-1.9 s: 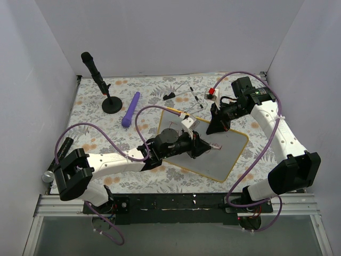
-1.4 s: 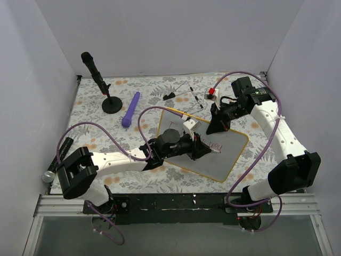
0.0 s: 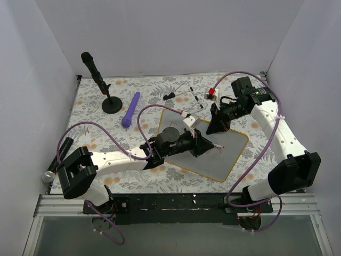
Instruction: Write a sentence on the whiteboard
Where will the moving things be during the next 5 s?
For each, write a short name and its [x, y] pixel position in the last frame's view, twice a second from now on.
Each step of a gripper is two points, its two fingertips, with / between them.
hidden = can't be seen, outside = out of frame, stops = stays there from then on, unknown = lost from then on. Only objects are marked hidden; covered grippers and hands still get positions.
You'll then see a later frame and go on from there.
white marker with red tip: [213, 145] [213, 145] [211, 148] [212, 147] [215, 146] [216, 144] [209, 148] [195, 155] [190, 157] [189, 156] [194, 155]
robot's left gripper: [212, 144]/[213, 144] [212, 144]/[213, 145] [210, 147]/[211, 148] [211, 147]/[211, 148] [213, 144]/[214, 145] [216, 144]/[217, 145] [209, 143]/[210, 144] [193, 155]/[194, 156] [190, 156]/[191, 157] [189, 155]/[190, 156] [194, 155]/[194, 156]

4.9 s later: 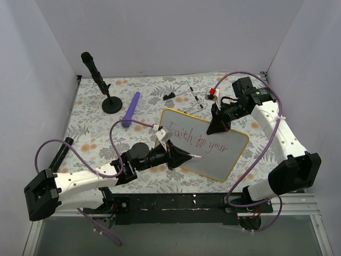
white marker with red tip: [190, 155] [206, 155] [217, 151] [219, 148] [219, 149] [218, 149] [216, 150] [215, 152] [215, 153] [217, 153] [219, 153]
robot's left gripper: [190, 155]/[191, 156] [208, 155]/[208, 156] [218, 150]/[219, 152] [220, 148]/[221, 149] [220, 148]/[221, 150] [218, 147]/[219, 148] [216, 150]/[217, 151] [215, 152]/[216, 153] [214, 152]/[215, 153] [219, 151]/[220, 153] [219, 152]/[220, 153]

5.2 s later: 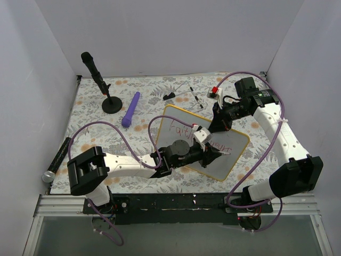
white marker with red tip: [220, 153] [221, 152] [219, 151] [218, 151] [219, 152] [221, 152] [223, 147] [224, 145] [225, 147] [225, 148] [223, 151]
robot's left gripper: [220, 151]/[221, 153] [222, 150]/[223, 151] [220, 150]/[221, 151] [217, 151]/[218, 152] [219, 152]/[220, 153] [222, 151]/[223, 153] [223, 144]/[224, 146] [224, 145]/[225, 146] [225, 146]/[226, 147] stops

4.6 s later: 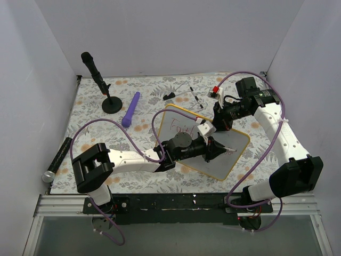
white marker with red tip: [225, 149] [222, 151] [221, 153] [223, 152] [222, 152] [217, 153] [212, 155] [211, 156] [213, 158] stops
robot's left gripper: [225, 147]/[225, 149] [223, 150]/[223, 151] [221, 152]/[222, 153] [224, 151]/[224, 152] [223, 152]/[223, 153] [217, 153]/[218, 155] [213, 155]/[213, 156] [211, 156]/[212, 157] [213, 158]/[214, 159] stops

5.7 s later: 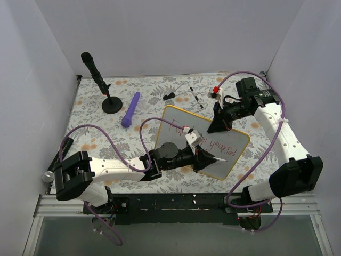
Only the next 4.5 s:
white marker with red tip: [215, 158] [215, 158] [215, 158] [217, 157] [223, 153] [226, 151] stops
robot's left gripper: [215, 158]/[216, 159] [215, 158]/[216, 159] [215, 158]/[216, 159] [216, 158]/[216, 159] [224, 153]/[225, 155] [226, 150]/[227, 151] stops

